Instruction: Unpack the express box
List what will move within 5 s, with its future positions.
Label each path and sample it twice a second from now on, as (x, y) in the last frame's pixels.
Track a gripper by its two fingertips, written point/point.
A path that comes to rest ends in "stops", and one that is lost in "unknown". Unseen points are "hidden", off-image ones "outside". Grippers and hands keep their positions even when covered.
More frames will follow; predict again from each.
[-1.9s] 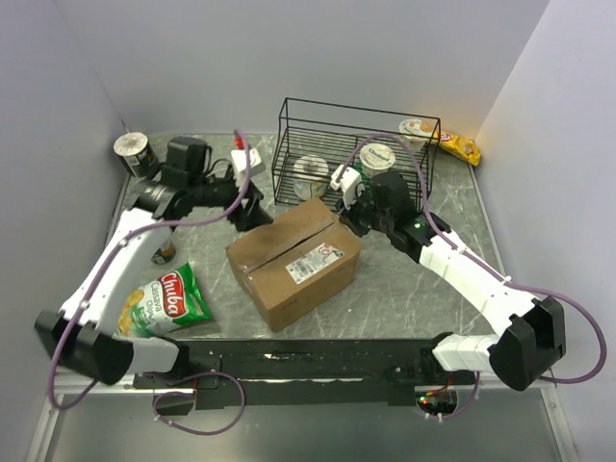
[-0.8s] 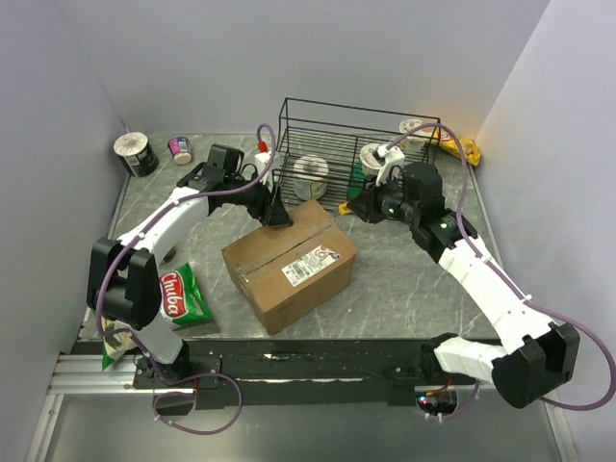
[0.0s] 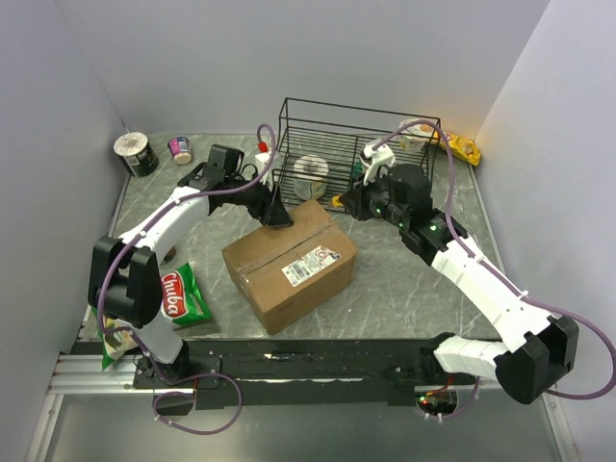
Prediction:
yellow utility knife: (344, 200) (341, 202) (342, 203) (343, 205) (344, 208) (347, 212) (350, 215) (348, 216) (353, 218) (358, 228) hidden
robot's left gripper: (284, 213)/(293, 223) (284, 213)/(293, 223) (284, 213)/(294, 223) (284, 214)/(294, 223) (285, 214)/(295, 222) (289, 215)/(296, 220) (289, 215)/(296, 219) (281, 215)/(288, 219) (280, 215)/(287, 219) (279, 217)/(286, 221) (271, 212)/(282, 219)
robot's right gripper: (341, 197)/(344, 195) (336, 198)/(339, 197) (336, 200)/(339, 198) (340, 203)/(343, 201) (341, 206)/(345, 204) (345, 209)/(348, 207) (349, 212)/(352, 211) (347, 213)/(350, 212) (351, 217)/(354, 216) (357, 227)/(360, 225) (403, 234)/(407, 231)

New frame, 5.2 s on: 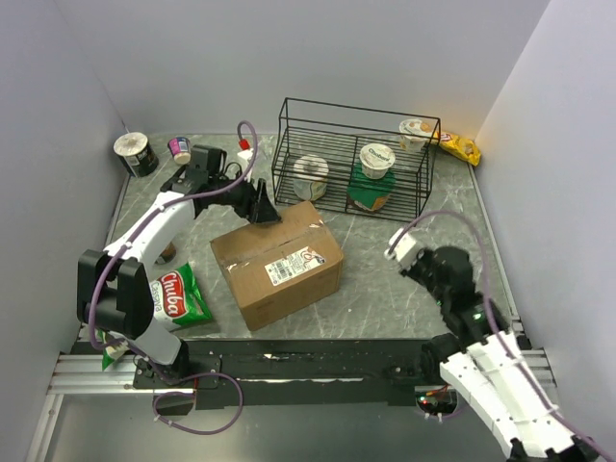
yellow utility knife: hidden (423, 254) hidden (418, 268) stops
round orange sponge: hidden hidden hidden hidden hidden hidden hidden hidden (274, 260) (270, 253) (275, 245)
silver plastic-wrapped packet: hidden hidden hidden hidden hidden hidden hidden hidden (279, 283) (275, 275) (280, 267)
robot's left gripper: (270, 209)/(281, 218) (266, 206)/(277, 215) (265, 205)/(277, 215) (255, 206)/(267, 215) (251, 221)/(263, 230) (251, 221)/(263, 229) (251, 221)/(263, 228) (251, 221)/(263, 227) (251, 223)/(263, 228) (236, 204)/(254, 222) (233, 212)/(249, 242)
robot's right gripper: (417, 254)/(420, 250) (418, 253)/(419, 250) (405, 266)/(418, 241) (361, 237)/(370, 212) (325, 227)/(328, 212) (316, 230)/(320, 220) (317, 232)/(320, 225) (325, 240)/(326, 235) (329, 290)/(328, 283) (320, 283)/(320, 283) (324, 277)/(324, 277)

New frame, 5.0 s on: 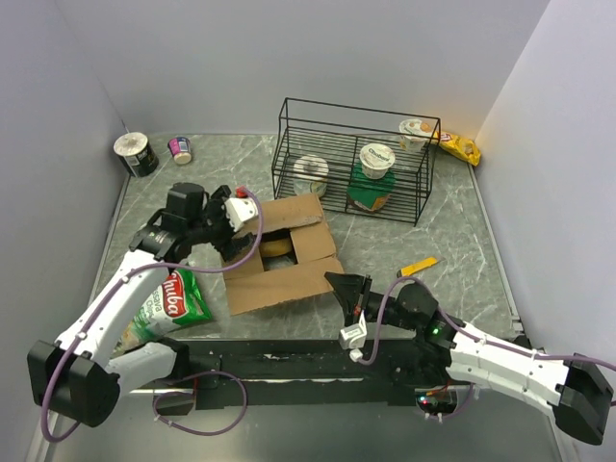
brown cardboard box: (279, 256) (286, 251) (294, 247) (302, 260) (306, 261) (306, 256) (301, 256) (296, 261) (312, 264) (309, 269) (309, 269)
round orange sponge: (275, 244) (283, 244) (292, 246) (302, 267) (303, 268) (299, 263) (296, 259) hidden hidden (302, 282) (326, 246)
silver plastic-wrapped packet: (280, 267) (290, 266) (300, 267) (309, 289) (311, 291) (309, 287) (302, 290) (296, 300) (310, 293) (314, 304) (312, 304)
blue and green sponge pack: hidden hidden (314, 248) (326, 270) (329, 274) (330, 268) (329, 262) hidden hidden hidden hidden
robot's left gripper: (234, 212)/(250, 242) (253, 208)/(257, 217) (260, 198)/(260, 199) (269, 215)/(269, 216) (268, 218)/(268, 218) (263, 213)/(264, 213) (265, 211)/(265, 212) (264, 216)/(264, 216) (267, 222)/(267, 223) (270, 230)/(270, 230) (271, 228)/(271, 228)
robot's right gripper: (324, 277)/(324, 277) (331, 277)/(331, 276) (357, 283)/(356, 264) (360, 229)/(367, 204) (314, 250)/(313, 238) (291, 269)/(289, 264) (254, 282)/(251, 275) (248, 300)/(244, 293) (305, 268)/(300, 253) (318, 289)/(311, 275) (309, 263)/(309, 263)

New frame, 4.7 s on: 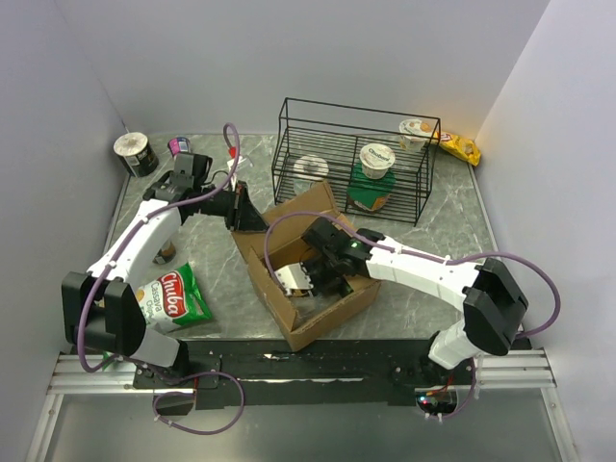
round orange sponge: (303, 283) (341, 220) hidden (454, 278) (454, 278) (454, 278) (454, 278) (454, 278) hidden (454, 278) (454, 278)
silver plastic-wrapped packet: (313, 305) (312, 304) (311, 302) (311, 299) (311, 298) (311, 299) (312, 302) (318, 305) hidden (303, 243) (384, 210)
blue and green sponge pack: hidden (334, 275) (333, 274) (332, 271) hidden hidden hidden hidden hidden (349, 268) (337, 271)
robot's right gripper: (313, 281)/(313, 281) (329, 219)/(329, 219) (441, 245)/(441, 245) (435, 274)/(457, 262) (341, 219)/(345, 206) (277, 293)/(273, 284) (294, 302)/(287, 287) (318, 320)/(301, 294) (313, 311)/(308, 301) (299, 258)/(299, 258) (400, 198)/(400, 198)

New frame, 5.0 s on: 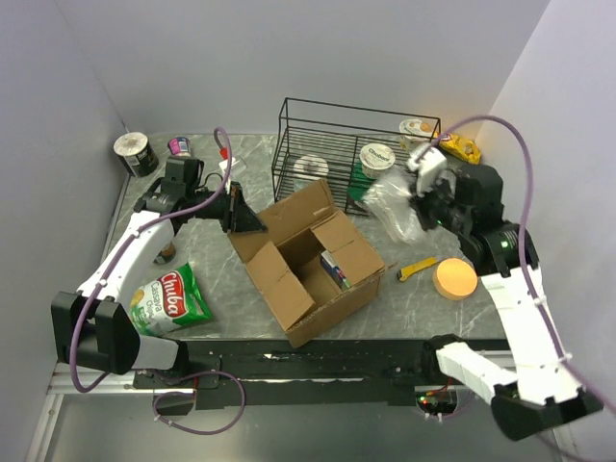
brown cardboard box: (308, 266) (306, 268) (306, 269) (308, 270) (309, 267) (311, 278) (308, 272) (309, 265) (307, 262) stops
silver plastic-wrapped packet: (395, 206) (413, 280) (410, 291) stops
blue and green sponge pack: (335, 271) (333, 273) (333, 274) (334, 275) (340, 262) (338, 280) (340, 269) (345, 264) hidden (339, 267) (331, 216)
robot's right gripper: (409, 201)/(409, 201) (418, 260)/(431, 256) (339, 210)/(339, 210) (302, 256)/(302, 256) (329, 219)/(329, 219) (355, 229)/(355, 229) (343, 226)/(343, 226) (320, 268)/(320, 263) (332, 276)/(335, 262) (331, 262)/(331, 262) (330, 203)/(330, 203)

